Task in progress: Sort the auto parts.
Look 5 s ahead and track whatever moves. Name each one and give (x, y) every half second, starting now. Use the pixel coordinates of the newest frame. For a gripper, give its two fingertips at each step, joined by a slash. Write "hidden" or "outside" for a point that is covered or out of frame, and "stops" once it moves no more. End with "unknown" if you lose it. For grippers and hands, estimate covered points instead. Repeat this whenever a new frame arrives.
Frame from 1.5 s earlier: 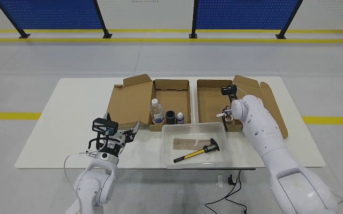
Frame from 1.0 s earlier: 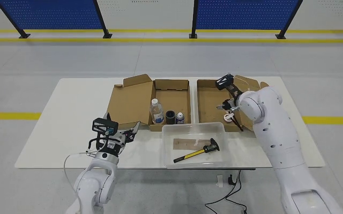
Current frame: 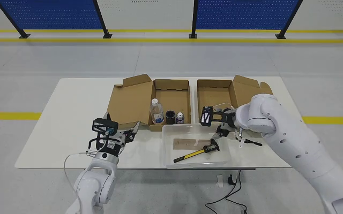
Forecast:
yellow and black hammer: (199, 151) (199, 151) (199, 151) (199, 151) (199, 151) (199, 151) (199, 151) (197, 149) (193, 146) (189, 143) (188, 140)
robot's right gripper: (211, 130)/(217, 100) (221, 142)/(220, 111) (222, 142)/(220, 110) (219, 147)/(216, 114) (214, 139)/(212, 124) (210, 145)/(208, 130) (207, 143)/(203, 131) (205, 142)/(202, 133) (200, 138)/(198, 131) (196, 134)/(194, 127) (198, 134)/(197, 125)

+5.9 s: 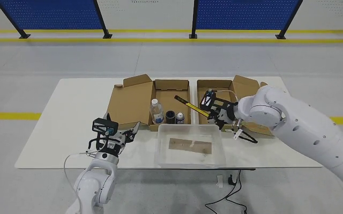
yellow and black hammer: (202, 111) (214, 98) (216, 98) (216, 100) (217, 102) (217, 104) (215, 109) stops
robot's right gripper: (207, 111)/(211, 104) (218, 102)/(224, 98) (216, 100)/(222, 97) (216, 100)/(221, 98) (216, 99)/(222, 99) (213, 103)/(219, 103) (205, 95)/(226, 97) (207, 80)/(229, 84) (216, 95)/(240, 102) (216, 104)/(240, 110) (216, 104)/(240, 110)

